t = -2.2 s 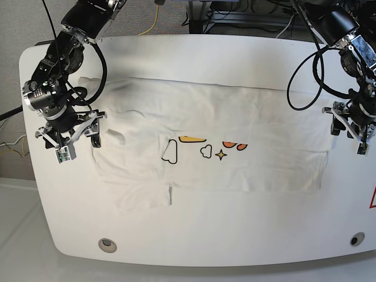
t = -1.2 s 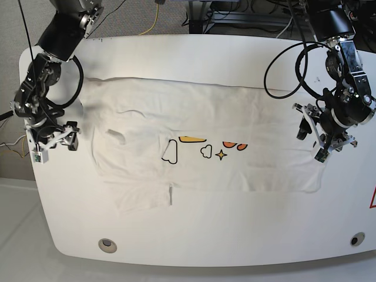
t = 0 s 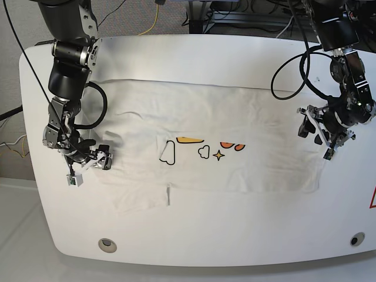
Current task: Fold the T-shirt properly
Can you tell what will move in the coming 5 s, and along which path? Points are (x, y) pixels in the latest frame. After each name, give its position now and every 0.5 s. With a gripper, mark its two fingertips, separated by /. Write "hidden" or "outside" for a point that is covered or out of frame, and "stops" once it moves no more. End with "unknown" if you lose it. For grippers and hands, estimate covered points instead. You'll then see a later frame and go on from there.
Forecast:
robot's left gripper: (314, 144)/(301, 138) (315, 140)/(302, 135) (316, 137)/(303, 132) (312, 146)/(295, 139) (313, 135)/(297, 128) (316, 131)/(300, 125) (320, 126)/(302, 119) (321, 133)/(303, 126) (333, 108)/(315, 103) (336, 116)/(318, 111) (327, 120)/(309, 115)
robot's right gripper: (108, 166)/(91, 163) (113, 165)/(97, 162) (120, 159)/(104, 156) (103, 154)/(86, 153) (108, 152)/(91, 151) (104, 150)/(86, 147) (80, 146)/(62, 142) (84, 139)/(67, 134) (76, 120)/(59, 117) (79, 123)/(62, 119) (102, 130)/(85, 127)

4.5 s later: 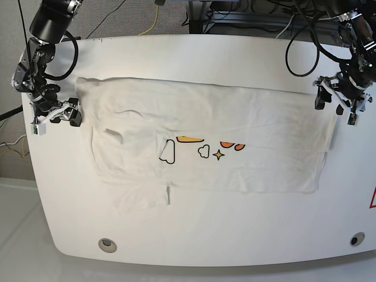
white printed T-shirt: (201, 140) (201, 140) (201, 140) (201, 140) (202, 139) (205, 139) (206, 140) (208, 140) (210, 137) (207, 133) (204, 131)
robot's left gripper: (336, 116)/(318, 111) (327, 120)/(309, 115) (328, 118)/(310, 114) (323, 124)/(306, 121) (318, 122)/(302, 120) (334, 122)/(317, 120) (332, 128)/(315, 127) (315, 118)/(313, 117) (325, 117)/(309, 113) (322, 100)/(314, 98) (315, 118)/(315, 118)
robot's right gripper: (79, 123)/(62, 119) (102, 130)/(85, 127) (110, 127)/(94, 125) (107, 130)/(91, 128) (112, 133)/(97, 131) (110, 132)/(96, 130) (112, 133)/(97, 131) (115, 127)/(114, 127) (119, 126)/(118, 126) (105, 119)/(104, 119) (107, 119)/(106, 119)

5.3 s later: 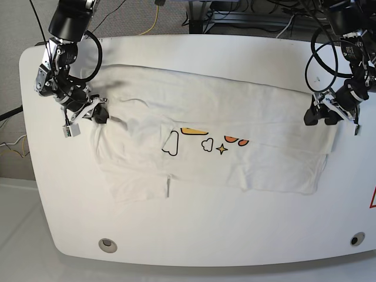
white printed T-shirt: (204, 133) (204, 134) (204, 137) (204, 137) (203, 139) (203, 139) (203, 139) (203, 140) (204, 141) (204, 141) (205, 146)
robot's left gripper: (326, 125)/(310, 125) (333, 121)/(313, 123) (333, 131)/(315, 135) (332, 135)/(319, 139) (331, 138)/(314, 143) (330, 140)/(313, 144) (326, 139)/(312, 144) (330, 141)/(313, 145) (333, 142)/(318, 146) (329, 140)/(317, 143) (329, 150)/(310, 151)
robot's right gripper: (106, 122)/(105, 122) (106, 124)/(105, 124) (106, 124)/(105, 124) (106, 124)/(105, 124) (106, 123)/(105, 123) (106, 123)/(105, 123) (106, 123)/(105, 123) (106, 123)/(105, 123) (106, 123)/(105, 123) (108, 125)/(107, 125) (110, 142)/(109, 142)

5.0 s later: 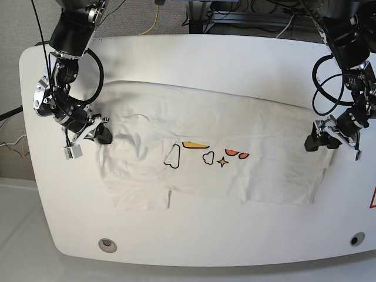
robot's left gripper: (329, 150)/(310, 151) (329, 151)/(310, 152) (333, 152)/(313, 153) (353, 174)/(333, 175) (357, 176)/(335, 176) (356, 174)/(335, 174) (356, 174)/(335, 174) (356, 174)/(335, 174) (356, 173)/(335, 173) (356, 172)/(335, 172) (347, 163)/(330, 162)
robot's right gripper: (110, 142)/(109, 142) (112, 135)/(110, 135) (112, 135)/(110, 135) (112, 135)/(110, 135) (113, 129)/(111, 129) (113, 130)/(112, 130) (119, 130)/(105, 131) (119, 131)/(99, 133) (108, 144)/(88, 145) (109, 157)/(89, 162) (126, 147)/(125, 148)

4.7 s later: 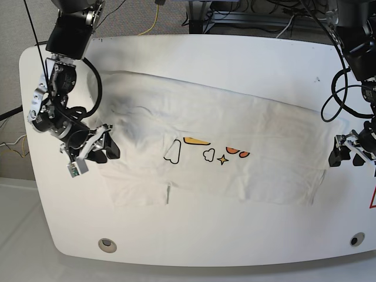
white printed T-shirt: (205, 142) (205, 142) (205, 142) (205, 142) (205, 142) (206, 141) (204, 140) (201, 137) (198, 135) (198, 133) (196, 131)
robot's left gripper: (354, 168)/(333, 167) (337, 158)/(333, 158) (325, 148)/(325, 148) (326, 144)/(325, 144) (323, 133)/(322, 133) (317, 124)/(316, 124) (310, 116)/(309, 116) (307, 111)/(306, 110) (306, 106)/(306, 106) (302, 101)/(301, 100) (300, 95)/(300, 95)
robot's right gripper: (118, 157)/(110, 160) (130, 138)/(128, 138) (130, 130)/(128, 130) (128, 122)/(126, 122) (129, 114)/(127, 115) (129, 113)/(127, 113) (128, 113)/(126, 113) (121, 111)/(119, 112) (116, 108)/(114, 108) (116, 108)/(114, 109) (109, 108)/(107, 108)

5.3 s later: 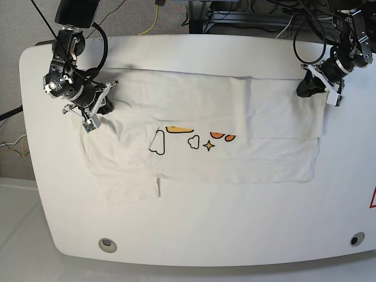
white printed T-shirt: (194, 129) (197, 127) (199, 124) stops
robot's left gripper: (303, 92)/(302, 92) (303, 91)/(302, 90) (311, 93)/(310, 92) (322, 115)/(321, 115) (328, 141)/(321, 139) (344, 164)/(320, 157) (335, 158)/(313, 152) (338, 162)/(317, 160) (337, 167)/(316, 167) (329, 159)/(310, 160) (325, 161)/(306, 163)
robot's right gripper: (109, 107)/(107, 108) (114, 108)/(112, 108) (113, 108)/(111, 109) (112, 118)/(109, 119) (123, 117)/(94, 132) (119, 139)/(91, 153) (113, 148)/(86, 161) (105, 151)/(78, 163) (104, 151)/(77, 163) (98, 151)/(71, 164) (98, 151)/(71, 164)

